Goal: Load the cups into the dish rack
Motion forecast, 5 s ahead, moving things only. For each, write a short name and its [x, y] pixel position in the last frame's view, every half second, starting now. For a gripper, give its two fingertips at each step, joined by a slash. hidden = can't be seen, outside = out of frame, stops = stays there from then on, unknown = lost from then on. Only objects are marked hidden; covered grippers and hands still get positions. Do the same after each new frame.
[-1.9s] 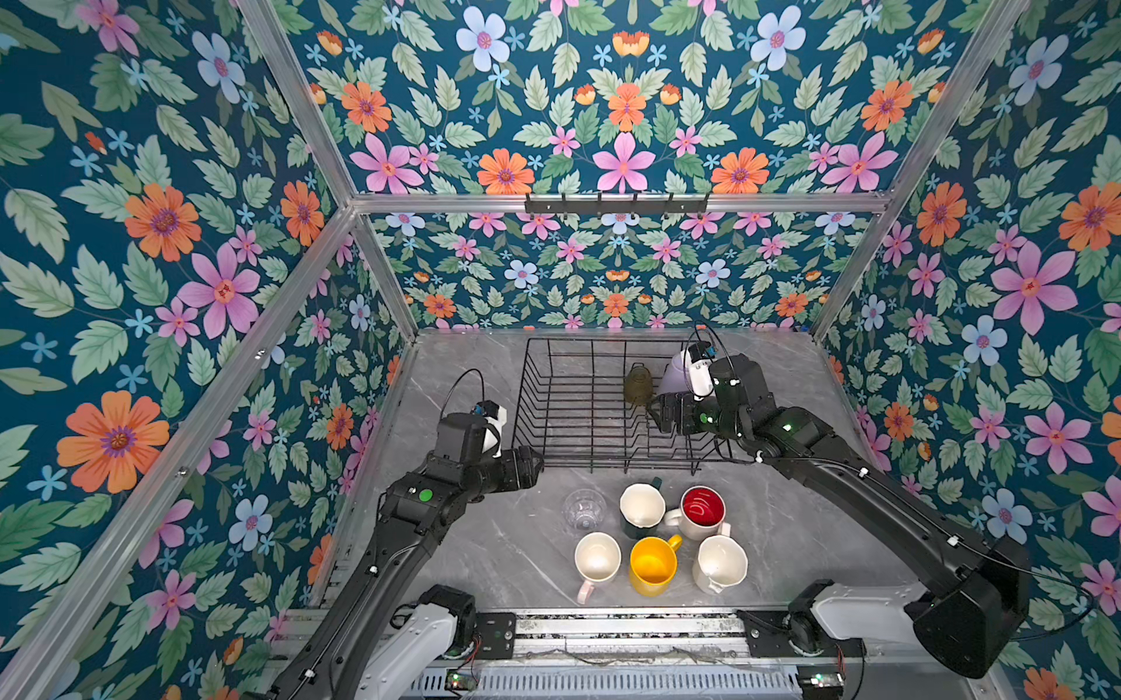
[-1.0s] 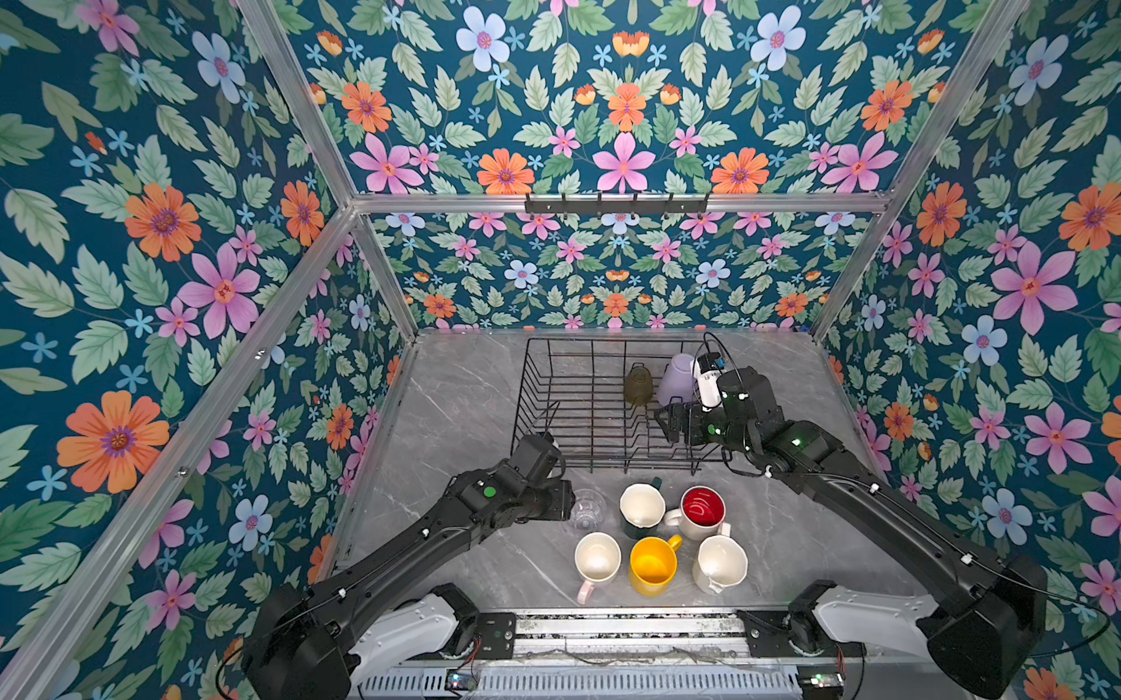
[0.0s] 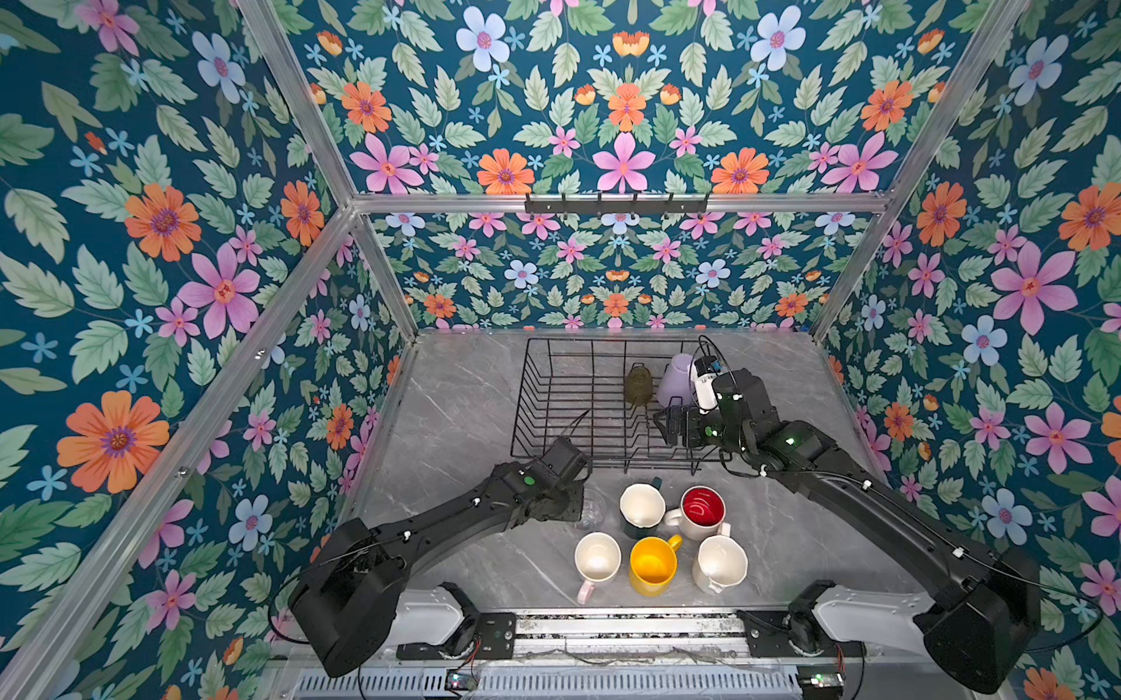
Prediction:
clear glass cup: [587, 509] [584, 506] [578, 497] [564, 455] [584, 433] [599, 427] stops
robot's left gripper: [562, 504]/[577, 506] [563, 501]/[565, 501] [557, 497]/[559, 498] [541, 451]/[543, 451] [562, 427]/[564, 427] [582, 418]/[583, 418] stops
robot's right gripper: [654, 418]/[694, 414] [652, 418]/[691, 414] [651, 418]/[691, 414] [646, 411]/[682, 406] [647, 403]/[662, 401] [623, 414]/[627, 408] [610, 423]/[608, 416] stops

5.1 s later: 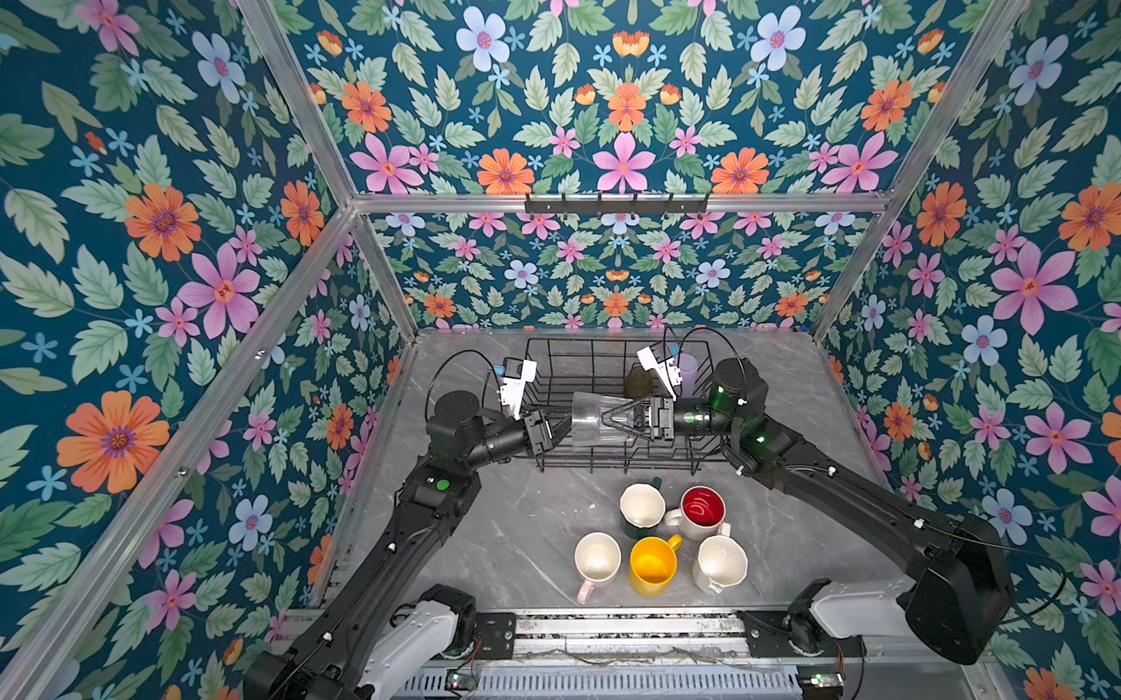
clear glass cup: [603, 418] [620, 408] [671, 411] [688, 415] [686, 410] stops
robot's left gripper: [578, 411]/[585, 412] [564, 406]/[584, 411] [497, 404]/[538, 400] [478, 413]/[520, 404] [471, 417]/[515, 408] [468, 420]/[513, 411] stops
robot's right gripper: [603, 416]/[605, 415] [621, 405]/[628, 406] [670, 414]/[692, 413] [690, 419]/[721, 415] [685, 411]/[715, 404] [677, 412]/[705, 403] [671, 412]/[698, 404] [669, 417]/[695, 408] [666, 418]/[697, 410] [665, 415]/[699, 405] [678, 405]/[714, 399]

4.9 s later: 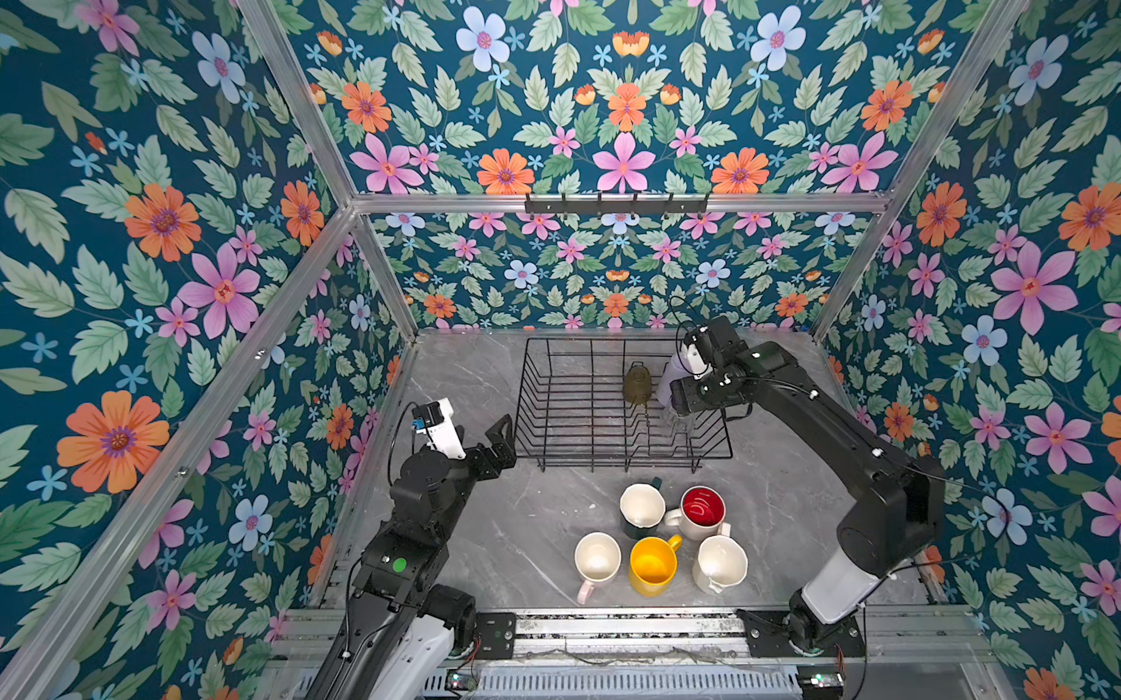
pale pink mug: [597, 562] [597, 562] [597, 562] [597, 562] [597, 562] [597, 562] [597, 561] [593, 556] [579, 518] [563, 463] [578, 427]
robot's left gripper: [464, 427]/[510, 418] [497, 449]/[536, 445] [524, 494]/[555, 493] [550, 519]/[583, 525] [557, 531]/[590, 539] [559, 538]/[591, 548] [569, 541]/[591, 548] [576, 542]/[582, 544] [566, 526]/[570, 527] [546, 469]/[550, 470] [558, 418]/[561, 419]
robot's right gripper: [674, 405]/[711, 398] [684, 415]/[721, 412] [680, 415]/[717, 414] [681, 420]/[717, 420] [683, 422]/[719, 422] [684, 424]/[721, 424] [684, 427]/[720, 427] [680, 426]/[717, 426] [679, 427]/[714, 426] [672, 418]/[704, 419] [657, 413]/[676, 416]

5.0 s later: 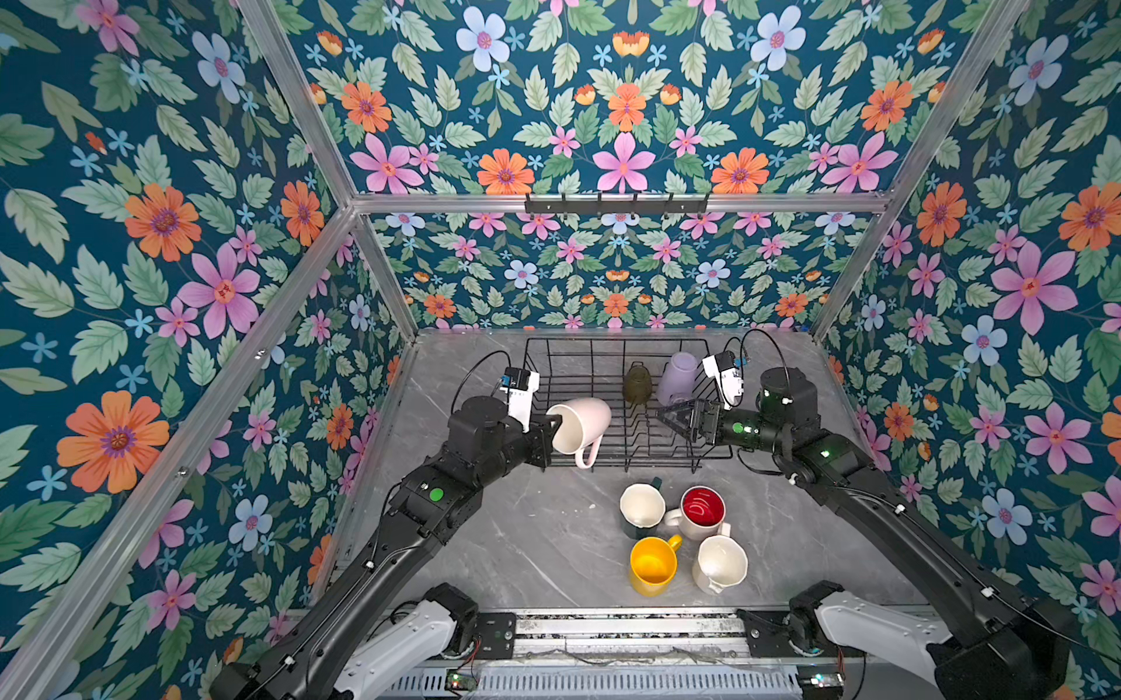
pale pink mug: [578, 427] [599, 429] [610, 433] [611, 434] [608, 435] [608, 432] [608, 426] [611, 427] [620, 424] [643, 415] [662, 410]
robot's left gripper: [558, 418]/[561, 419] [585, 417]/[587, 418] [594, 417]/[595, 418] [596, 418]/[597, 420] [596, 419]/[597, 421] [596, 417]/[597, 419] [595, 413]/[596, 414] [594, 413]/[595, 414] [588, 404]/[592, 408] [574, 397]/[593, 412] [506, 389]/[545, 392]
robot's right gripper: [657, 413]/[676, 416] [651, 415]/[655, 413] [639, 421]/[640, 418] [620, 429]/[618, 426] [612, 430]/[609, 427] [610, 428]/[608, 425] [607, 421]/[608, 419] [612, 419]/[615, 417] [619, 415]/[626, 416] [643, 404]/[656, 407] [659, 405]/[684, 404]

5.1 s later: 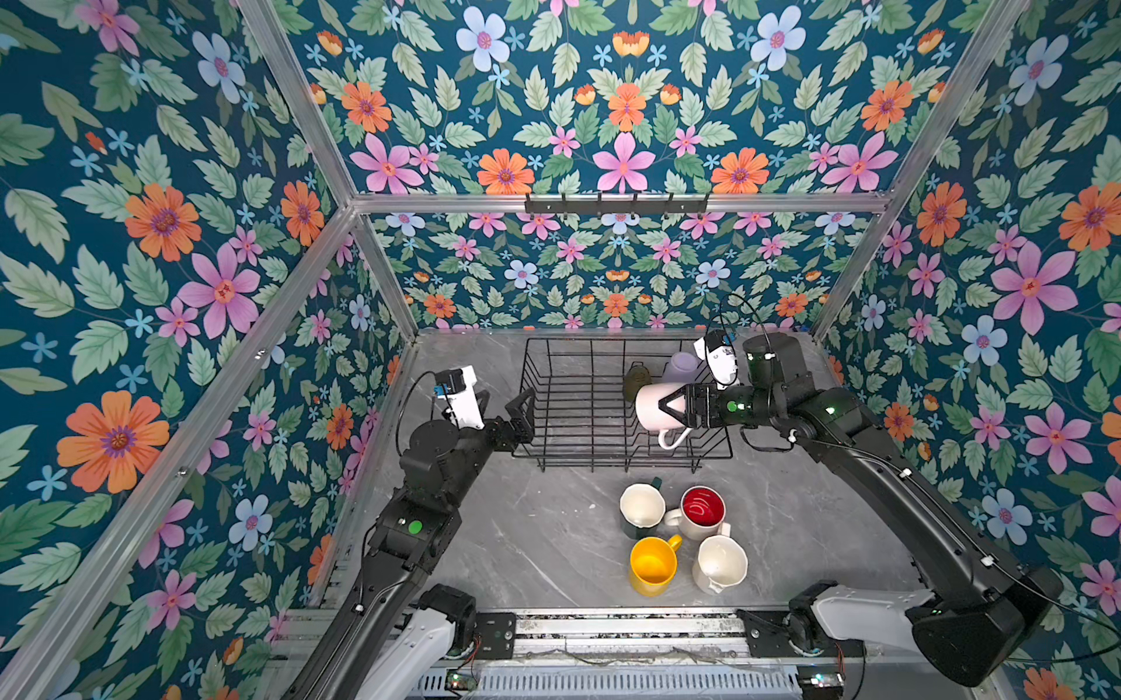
pale pink mug: [666, 409] [664, 404] [654, 405] [646, 409] stops
robot's left gripper: [488, 392]/[532, 391] [461, 406]/[508, 397] [456, 409]/[504, 400] [452, 412]/[501, 402] [450, 415]/[499, 405] [447, 417]/[496, 406] [447, 417]/[497, 406] [447, 420]/[496, 409] [482, 424]/[524, 418] [537, 455]/[564, 455] [585, 476]/[614, 484]
robot's right gripper: [661, 404]/[687, 402] [655, 400]/[686, 394] [645, 400]/[676, 392] [636, 407]/[666, 396] [633, 415]/[661, 404] [631, 420]/[659, 409] [630, 420]/[659, 408] [627, 410]/[662, 398] [658, 417]/[700, 410] [690, 418]/[732, 421] [689, 422]/[730, 426]

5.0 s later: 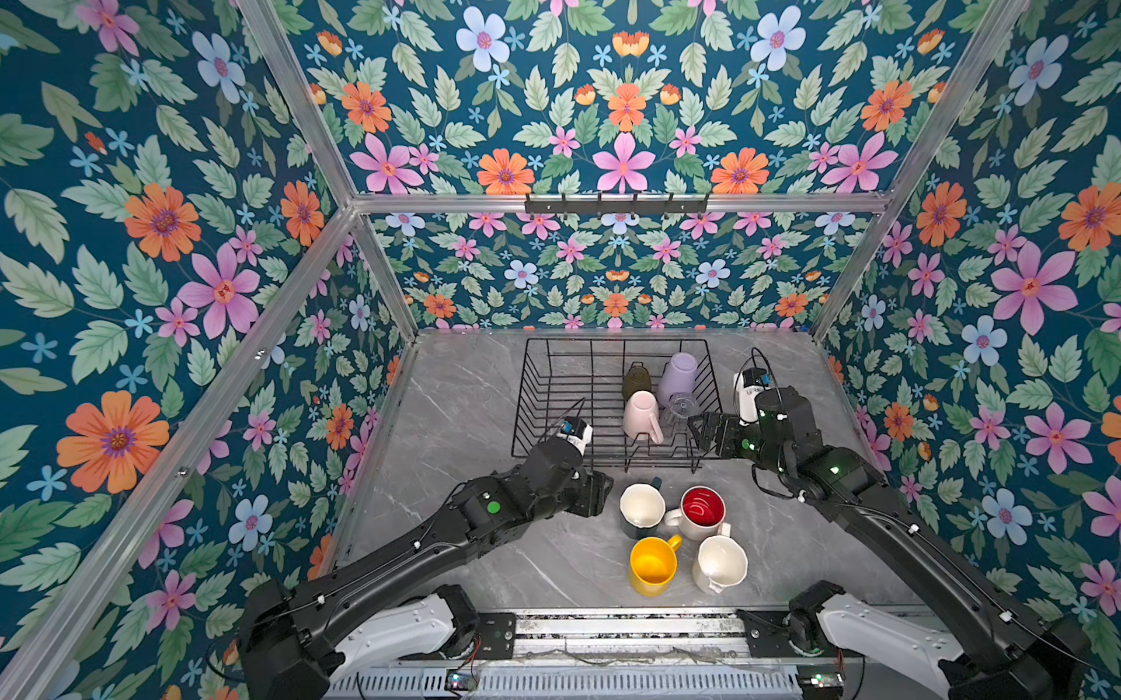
dark green mug with white interior: [643, 509] [643, 509] [643, 509] [638, 507] [633, 504] [608, 486] [567, 449] [580, 426] [594, 423] stops
robot's left gripper: [583, 475]/[612, 483] [601, 491]/[629, 501] [611, 494]/[633, 502] [622, 498]/[633, 502] [615, 498]/[618, 500] [587, 482]/[591, 483] [545, 450]/[548, 451] [562, 421]/[563, 421] [575, 421]/[576, 421] stops
robot's right gripper: [689, 422]/[730, 425] [689, 424]/[730, 428] [690, 429]/[731, 433] [689, 430]/[731, 434] [688, 430]/[729, 434] [680, 426]/[719, 428] [655, 420]/[679, 418] [647, 420]/[661, 417] [635, 405]/[644, 402] [613, 419]/[618, 412] [596, 422]/[600, 414]

